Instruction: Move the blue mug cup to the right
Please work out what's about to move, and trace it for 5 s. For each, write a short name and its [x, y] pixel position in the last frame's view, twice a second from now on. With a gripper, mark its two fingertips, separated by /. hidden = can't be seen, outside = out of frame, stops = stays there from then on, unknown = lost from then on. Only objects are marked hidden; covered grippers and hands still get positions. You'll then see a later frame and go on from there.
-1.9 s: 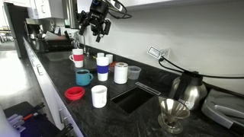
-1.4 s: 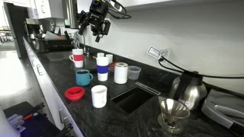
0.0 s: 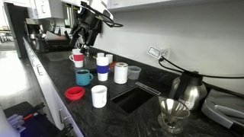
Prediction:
gripper: [82, 53]/[72, 46] [83, 60]/[76, 54] [82, 60]/[76, 54] [85, 64]/[78, 59] [81, 74]/[74, 68] [81, 74]/[74, 68] [86, 75]/[81, 69] [87, 80]/[83, 75] [88, 80]/[86, 78] [86, 81]/[86, 80] [86, 75]/[85, 74]

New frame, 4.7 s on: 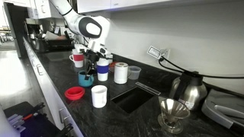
blue mug: [86, 78] [82, 69] [88, 65] [92, 64] [96, 66] [114, 72] [115, 74] [122, 85] [126, 101] [122, 109] [122, 109]
gripper: [87, 80]/[86, 79] [82, 69]/[82, 69] [89, 66]/[89, 65] [90, 65]/[90, 64] [95, 67]/[95, 66] [111, 74]/[111, 73] [111, 74]/[111, 73] [121, 89]/[122, 87] [120, 105]/[121, 103] [116, 112]/[117, 111] [115, 111]/[121, 103]

